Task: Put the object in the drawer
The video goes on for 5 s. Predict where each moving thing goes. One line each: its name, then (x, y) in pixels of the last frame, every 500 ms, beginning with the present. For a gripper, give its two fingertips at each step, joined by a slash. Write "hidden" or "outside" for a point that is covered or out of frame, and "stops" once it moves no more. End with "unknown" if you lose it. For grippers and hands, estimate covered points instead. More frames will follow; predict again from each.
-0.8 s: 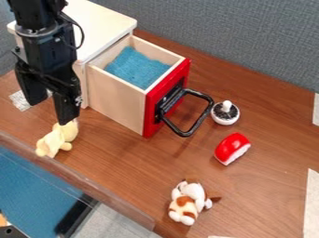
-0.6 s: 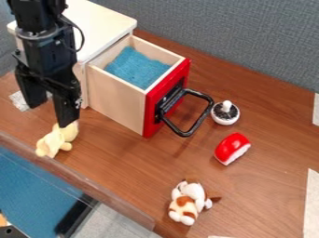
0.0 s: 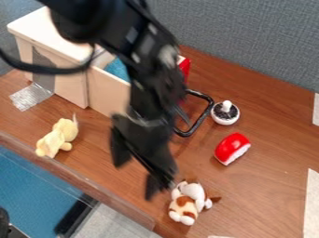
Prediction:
brown and white plush dog: (189, 202) (189, 200) (183, 189) (181, 185) (183, 183) (177, 184) (163, 192) (159, 198) (159, 198) (158, 196) (156, 186)
black robot gripper: (119, 165)/(150, 199) (139, 189)/(170, 220) (148, 182)/(182, 211) (159, 171)/(195, 198) (171, 164)/(204, 191) (170, 169)/(196, 191) (166, 161)/(180, 173) (158, 157)/(174, 168) (142, 168)/(172, 188) (133, 187)/(168, 210) (139, 190)/(163, 206)

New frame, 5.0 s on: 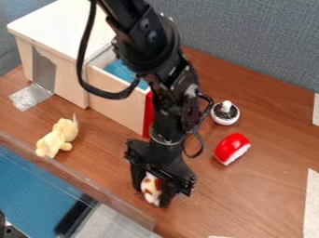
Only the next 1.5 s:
brown and white plush dog: (156, 186) (173, 101) (159, 50) (143, 52)
black robot gripper: (139, 190)/(163, 206) (160, 105)/(181, 118) (147, 57)/(167, 68) (129, 57)/(151, 68)

